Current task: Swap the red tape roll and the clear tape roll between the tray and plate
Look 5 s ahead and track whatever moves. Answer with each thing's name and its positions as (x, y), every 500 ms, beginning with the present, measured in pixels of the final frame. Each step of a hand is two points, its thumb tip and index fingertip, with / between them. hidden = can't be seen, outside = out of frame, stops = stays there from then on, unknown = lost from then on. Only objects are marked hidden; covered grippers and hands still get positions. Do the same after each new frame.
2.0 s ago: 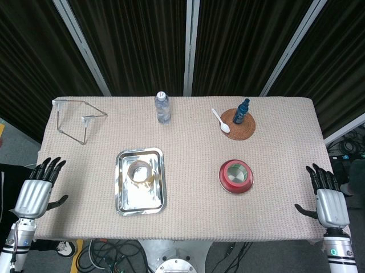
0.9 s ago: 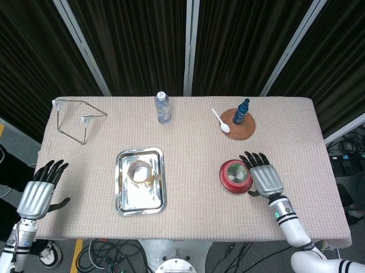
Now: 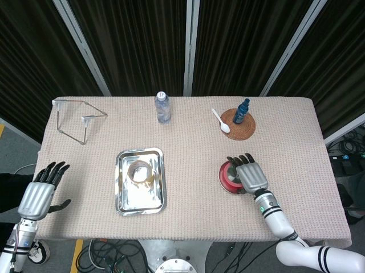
red tape roll: (236, 175) (233, 172) (202, 175) (186, 185) stops
clear yellowish tape roll: (140, 173) (140, 173) (140, 173) (140, 173) (140, 173) (140, 173) (140, 173) (142, 172) (156, 165) (179, 154) (181, 152)
left robot hand: (70, 200)/(69, 165) (71, 200)/(70, 165) (69, 201)/(67, 166) (68, 201)/(65, 166) (77, 197)/(77, 162) (103, 189)/(110, 155) (128, 189)/(141, 157) (137, 186)/(148, 156) (148, 177)/(163, 152) (172, 165)/(189, 143) (168, 160)/(185, 133)
right robot hand: (238, 191)/(227, 158) (237, 185)/(226, 157) (208, 189)/(193, 162) (193, 199)/(175, 172) (211, 190)/(196, 157) (253, 171)/(250, 130) (283, 169)/(290, 128) (287, 170)/(295, 130) (295, 170)/(307, 130) (305, 172)/(322, 132) (300, 171)/(315, 131)

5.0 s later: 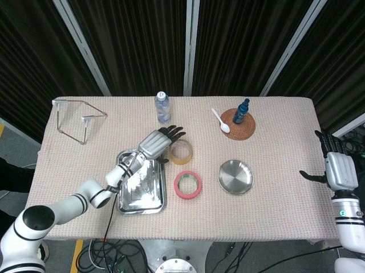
red tape roll: (188, 185) (188, 185) (188, 185) (188, 185) (188, 185) (188, 186) (163, 179) (148, 172) (145, 171) stops
left robot hand: (168, 160)/(185, 133) (165, 188)/(189, 163) (180, 193)/(202, 183) (185, 193)/(205, 185) (184, 195)/(204, 188) (184, 196)/(204, 190) (159, 190)/(177, 180) (144, 184)/(161, 168) (121, 175)/(137, 152) (79, 187)/(82, 151) (70, 194)/(69, 159)
right robot hand: (300, 171)/(315, 131) (302, 169)/(318, 129) (305, 170)/(324, 130) (304, 171)/(323, 131) (304, 171)/(321, 131) (303, 171)/(320, 131) (299, 171)/(314, 131) (294, 171)/(308, 131) (275, 173)/(280, 133) (217, 171)/(204, 136) (189, 166)/(174, 134)

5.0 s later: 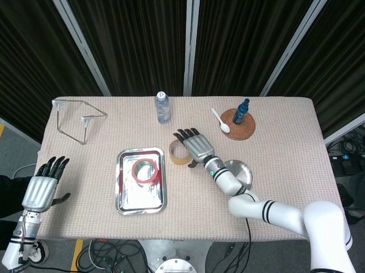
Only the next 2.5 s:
clear yellowish tape roll: (181, 152) (182, 152) (209, 156) (229, 170) (237, 175) (238, 175)
right robot hand: (189, 166)/(174, 134) (185, 164)/(173, 139) (213, 168)/(202, 141) (231, 182)/(222, 155) (240, 190)/(230, 155) (270, 198)/(271, 160)

